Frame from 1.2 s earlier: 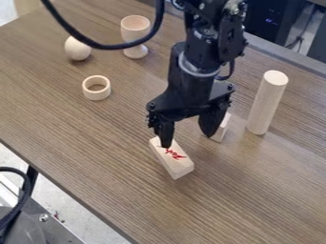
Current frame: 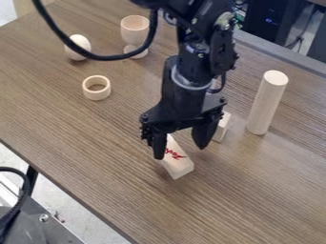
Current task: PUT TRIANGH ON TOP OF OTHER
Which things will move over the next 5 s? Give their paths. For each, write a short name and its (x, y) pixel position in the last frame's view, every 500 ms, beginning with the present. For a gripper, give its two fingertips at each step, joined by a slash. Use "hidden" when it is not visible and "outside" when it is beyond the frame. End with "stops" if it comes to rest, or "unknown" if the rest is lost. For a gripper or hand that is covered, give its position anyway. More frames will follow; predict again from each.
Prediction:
wooden block with red lettering: (172, 156) (173, 156) (179, 154) (184, 134) (208, 95) (221, 58) (207, 50) (200, 48) (197, 49) (197, 50) (200, 51)
black robot gripper: (159, 159)/(201, 149) (160, 166)/(200, 156) (165, 166)/(197, 157) (170, 144)/(198, 134) (197, 106)/(216, 94) (213, 70)/(224, 56) (203, 61)/(212, 48) (197, 58)/(205, 45) (193, 59)/(202, 46) (194, 60)/(202, 47) (196, 62)/(205, 48)

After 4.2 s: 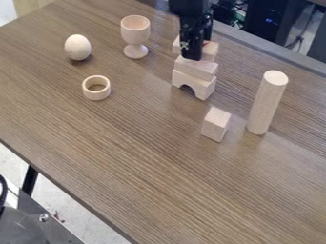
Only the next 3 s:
wooden block with red lettering: (196, 49) (198, 50) (201, 51) (203, 53) (203, 54) (201, 54) (198, 52)
black robot gripper: (192, 60)/(201, 46) (195, 61)/(203, 48) (197, 62)/(206, 49) (200, 63)/(208, 50) (200, 65)/(209, 52) (198, 65)/(206, 51) (195, 63)/(203, 50)

